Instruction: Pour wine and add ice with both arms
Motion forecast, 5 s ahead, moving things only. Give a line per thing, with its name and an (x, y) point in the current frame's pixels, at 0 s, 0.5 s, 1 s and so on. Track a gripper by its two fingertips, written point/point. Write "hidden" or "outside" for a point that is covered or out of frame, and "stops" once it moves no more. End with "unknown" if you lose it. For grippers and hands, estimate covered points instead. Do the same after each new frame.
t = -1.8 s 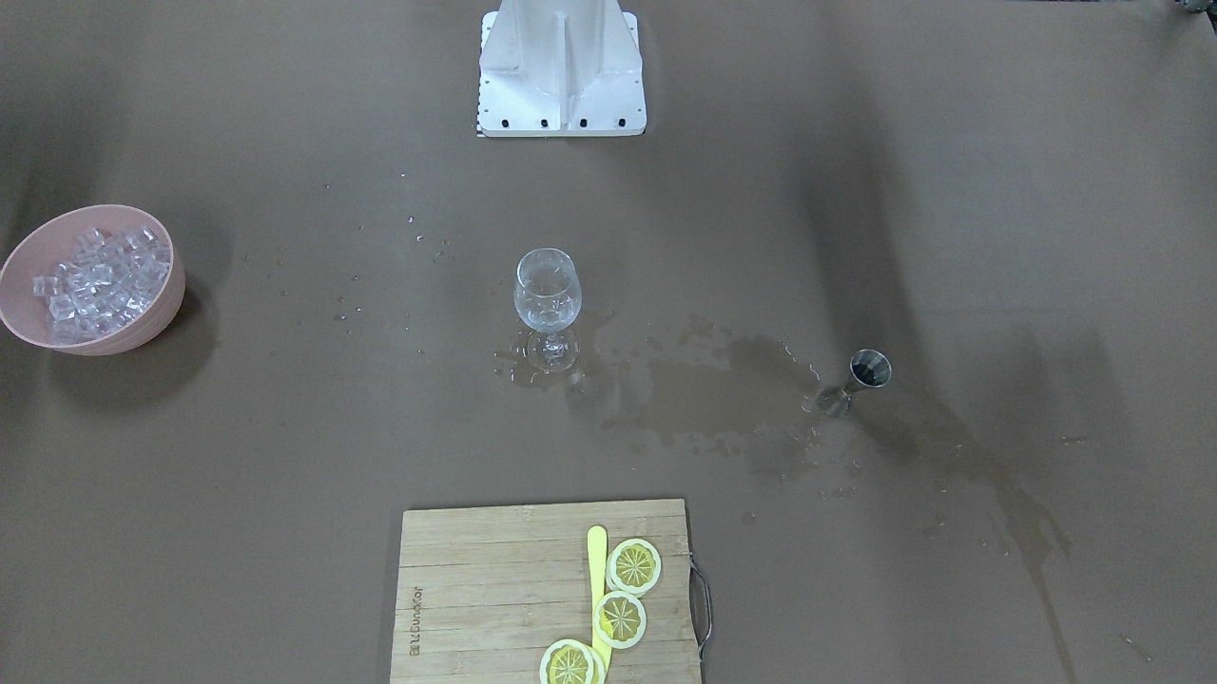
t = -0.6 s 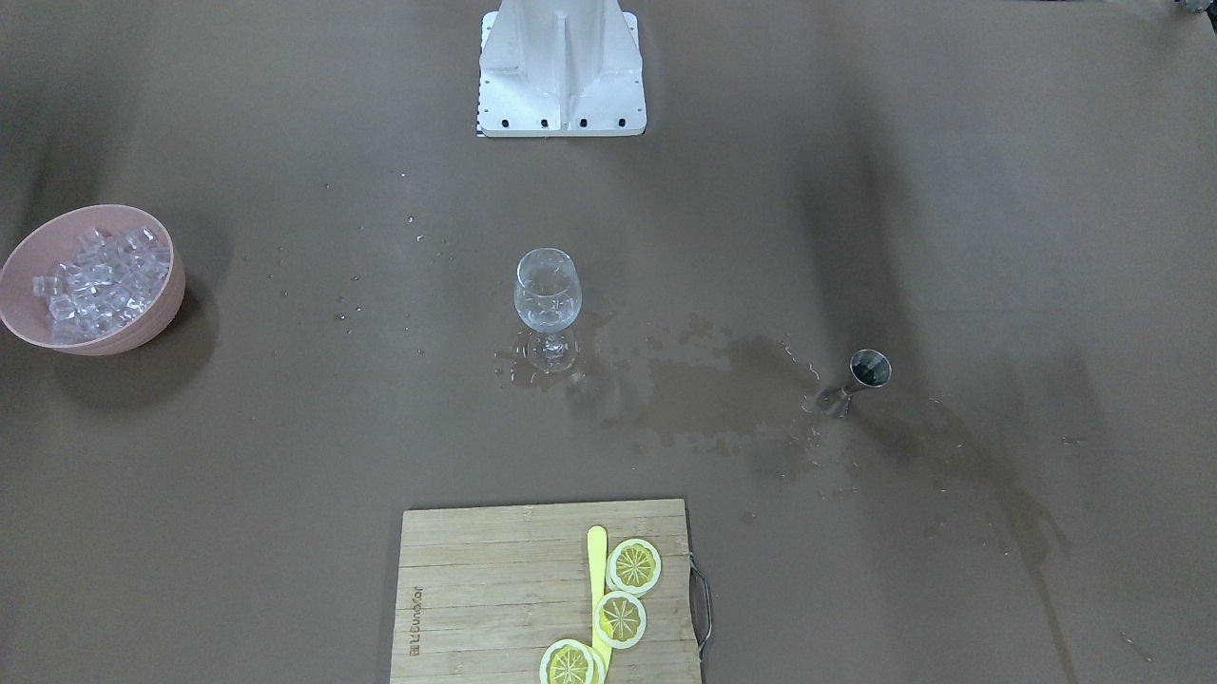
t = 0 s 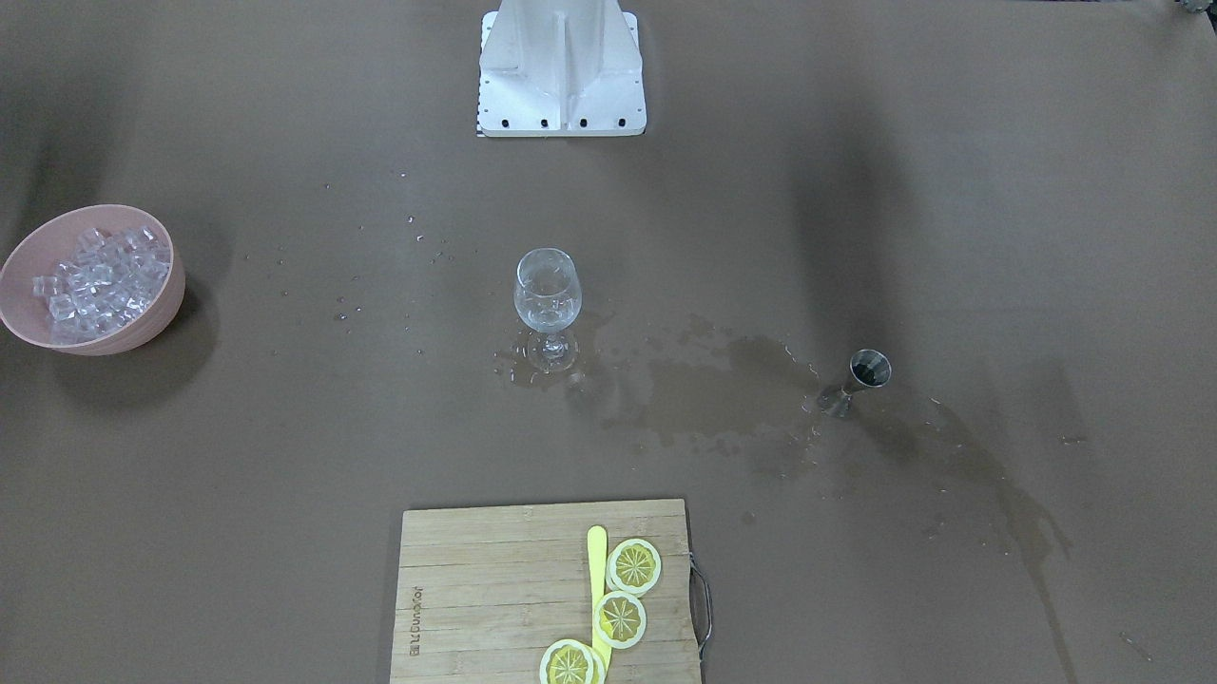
robot's left gripper: outside outside outside/(1184, 229) (1124, 298)/(1058, 264) (1018, 357)/(950, 319) (966, 361)/(898, 319) (925, 354)/(863, 315) (920, 375)/(857, 342) (896, 379)/(831, 348) (884, 384)/(820, 355) (874, 400)/(811, 373)

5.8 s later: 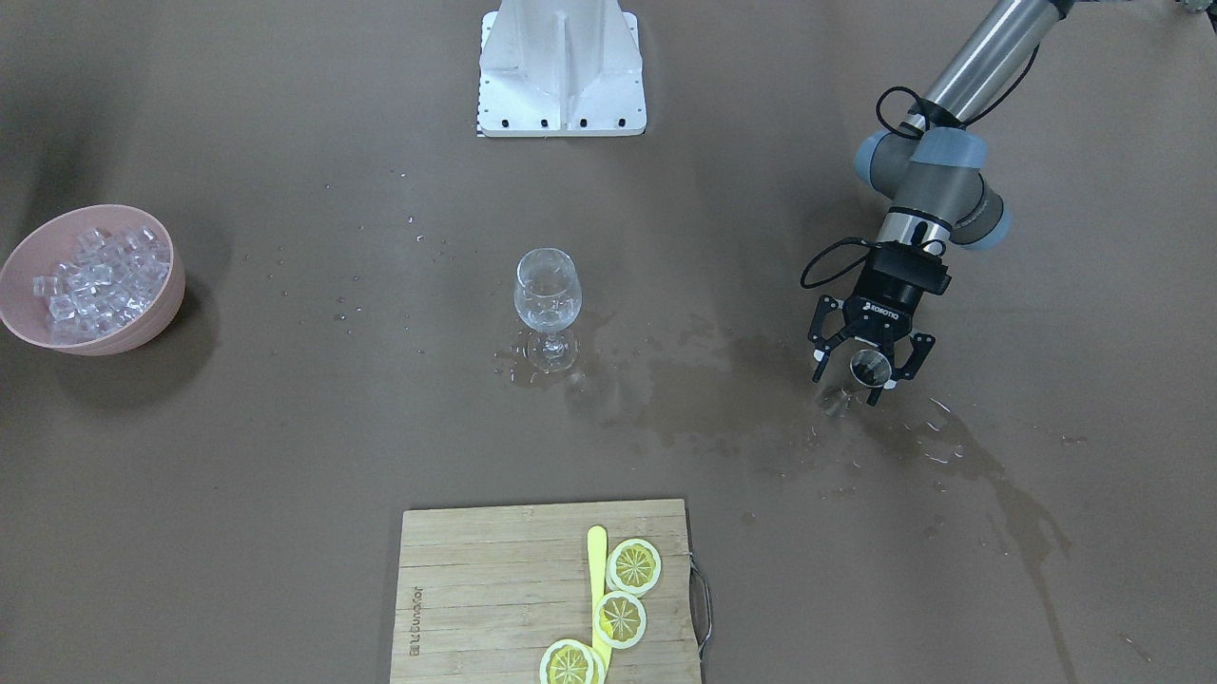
steel jigger: (854, 384) (854, 384) (854, 384) (853, 383) (846, 377) (831, 367) (815, 356) (796, 344) (764, 328) (723, 310) (669, 289)
robot's left gripper: (865, 405)/(814, 383) (864, 405)/(814, 383) (867, 407)/(817, 386) (852, 406)/(826, 395) (843, 402)/(827, 396) (823, 390)/(808, 383) (810, 382)/(795, 373) (788, 371)/(771, 362) (746, 347)/(728, 338) (721, 342)/(703, 334) (670, 315)/(654, 309)

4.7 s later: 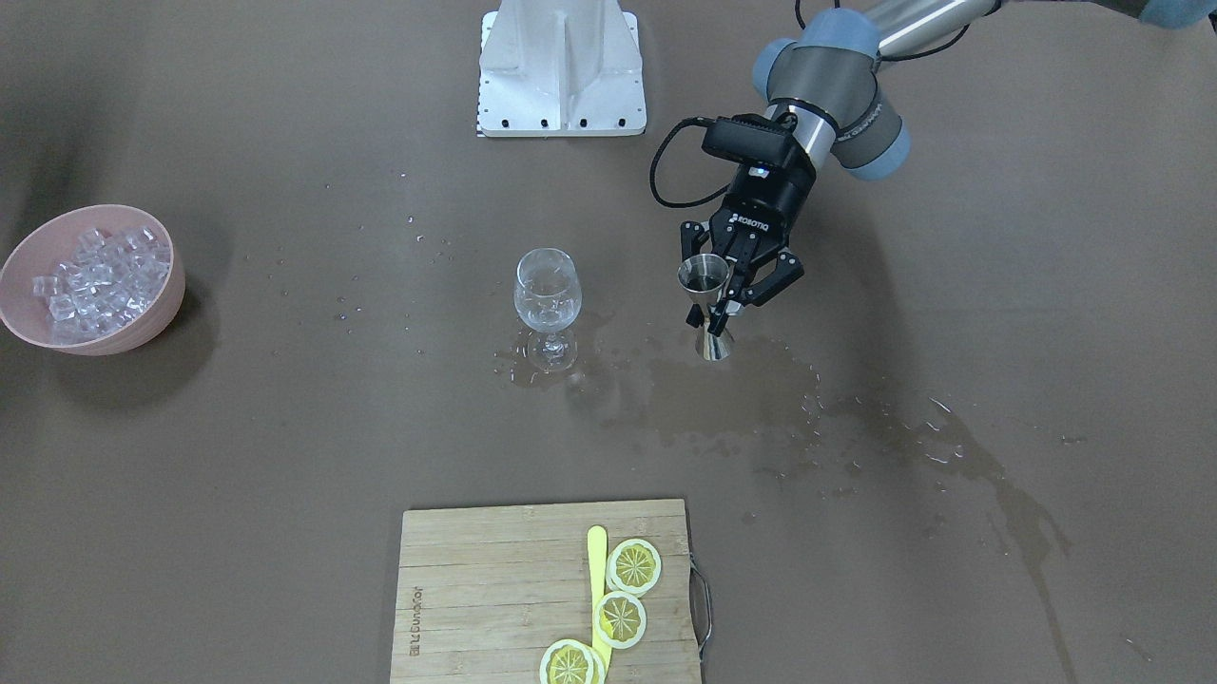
steel jigger: (707, 304) (647, 281) (617, 272) (607, 272) (602, 268) (598, 264) (594, 261) (590, 262) (588, 265) (588, 267) (620, 277)
robot's left gripper: (707, 334)/(690, 326) (647, 308)/(632, 302) (617, 300)/(604, 295) (613, 298)/(603, 296) (615, 303)/(606, 301) (610, 292)/(605, 293) (599, 284)/(596, 286) stops

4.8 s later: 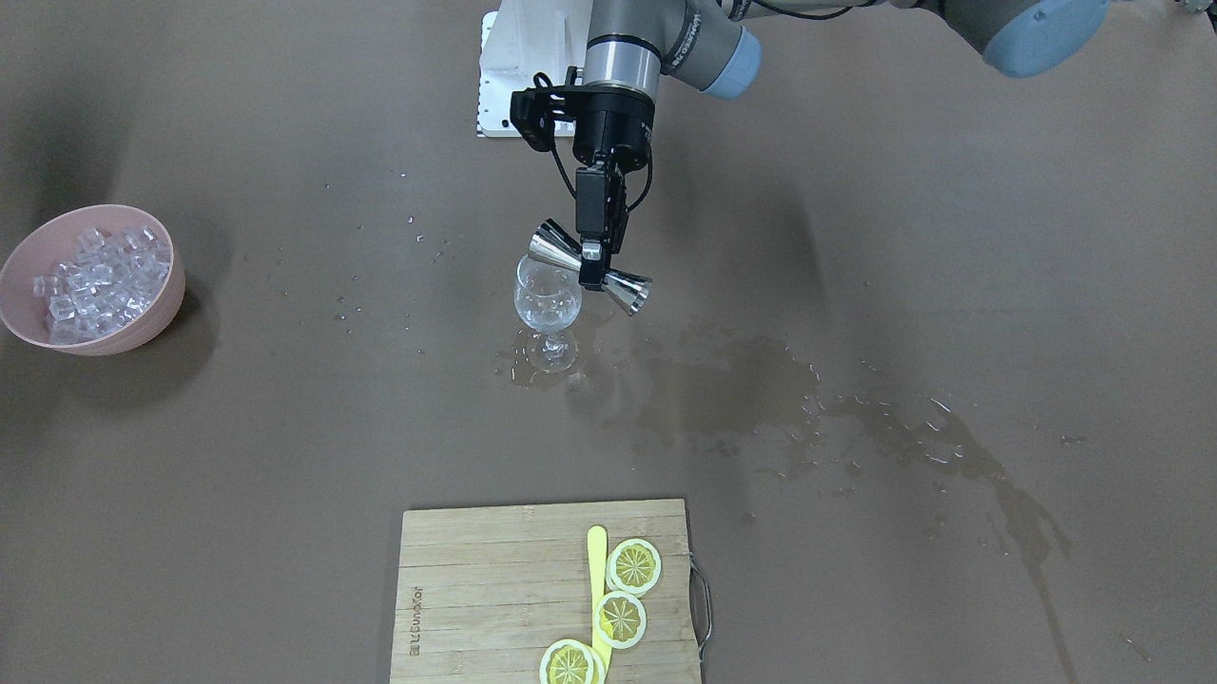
steel jigger: (588, 268) (679, 293) (770, 318) (860, 349) (947, 398) (1031, 447) (1046, 452) (1060, 457) (1074, 462) (1072, 455) (1071, 448)
robot's left gripper: (591, 287)/(594, 290) (625, 286)/(618, 289) (741, 331)/(721, 332) (878, 378)/(856, 380) (986, 430)/(967, 433) (1029, 471)/(1011, 473) (1062, 480)/(1046, 482) (1074, 480)/(1059, 483) (1071, 479)/(1056, 482) (1070, 477)/(1053, 481) (1080, 461)/(1021, 472)

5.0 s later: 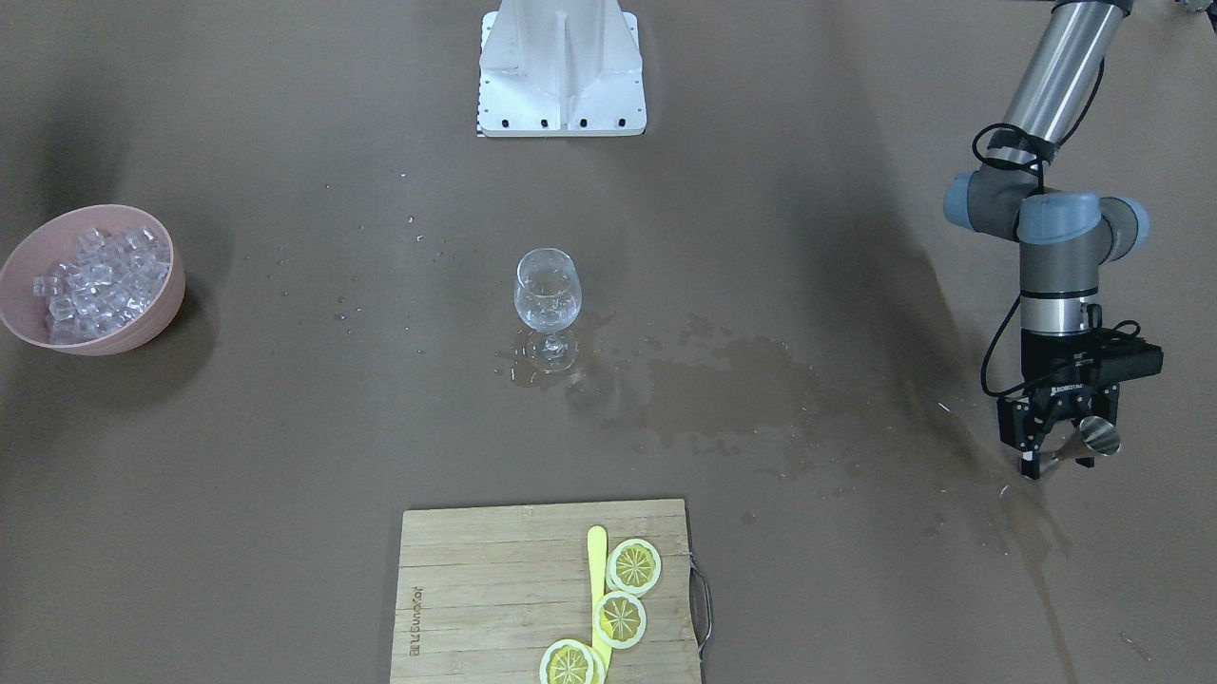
robot's left gripper: (1080, 462)/(1022, 473) (1079, 429)/(1017, 437) (1107, 375)/(1050, 376) (1211, 342)/(1148, 339) outside/(1194, 298) outside/(1192, 270) outside/(1189, 268) stops
robot's right gripper: outside outside outside outside outside outside (21, 247)/outside (76, 247)/outside (85, 242)/(5, 269) (111, 242)/(39, 270) (116, 255)/(51, 282)

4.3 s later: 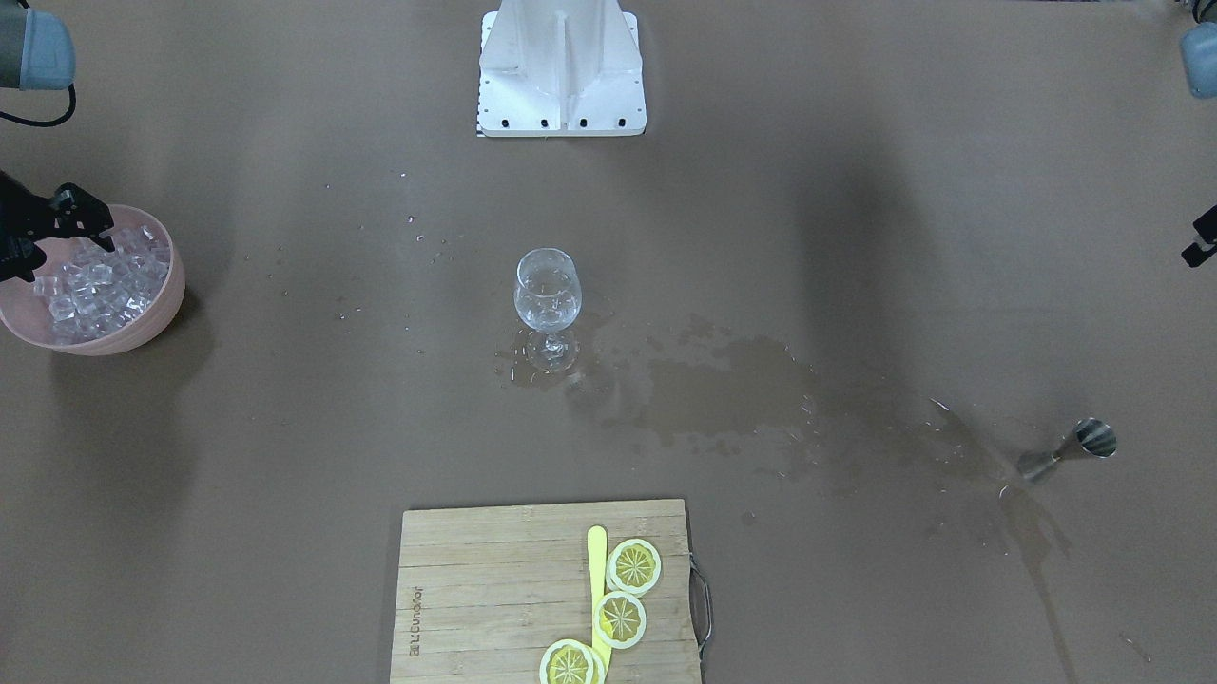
clear ice cube: (93, 277) (93, 277) (93, 277) (119, 273) (227, 257) (334, 241) (426, 235) (512, 232) (533, 240) (541, 273) (548, 300)
robot's right gripper: (103, 241)/(29, 269) (115, 248)/(47, 276) (114, 259)/(59, 282) (103, 266)/(82, 275) (141, 258)/(119, 269) (310, 248)/(287, 258) (498, 226)/(475, 232) (539, 231)/(516, 236) (546, 242)/(522, 247) (554, 249)/(527, 254) (573, 250)/(507, 262)

